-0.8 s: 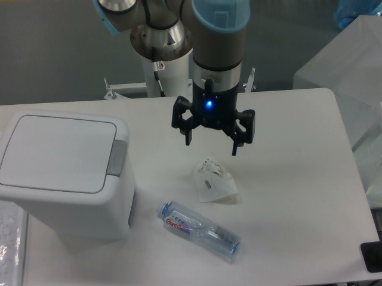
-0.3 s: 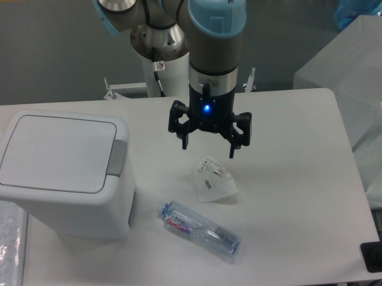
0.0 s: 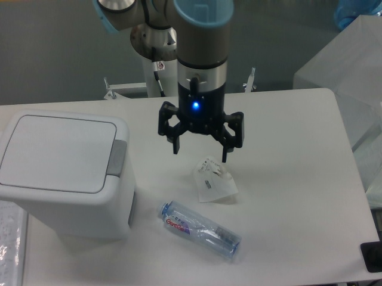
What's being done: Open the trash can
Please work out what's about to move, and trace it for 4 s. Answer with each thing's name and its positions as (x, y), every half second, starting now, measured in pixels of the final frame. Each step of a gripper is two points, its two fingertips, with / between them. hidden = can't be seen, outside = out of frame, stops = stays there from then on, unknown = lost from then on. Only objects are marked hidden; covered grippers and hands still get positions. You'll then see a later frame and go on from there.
white trash can lid: (58, 154) (58, 154) (58, 154) (58, 154) (58, 154) (58, 154) (41, 145) (23, 137) (10, 130)
gripper: (225, 159)/(181, 151) (195, 166)/(148, 162) (184, 173)/(135, 172) (175, 166)/(128, 166) (171, 166)/(125, 164) (166, 166)/(121, 164) (166, 166)/(121, 164) (166, 166)/(121, 164) (165, 165)/(117, 161)

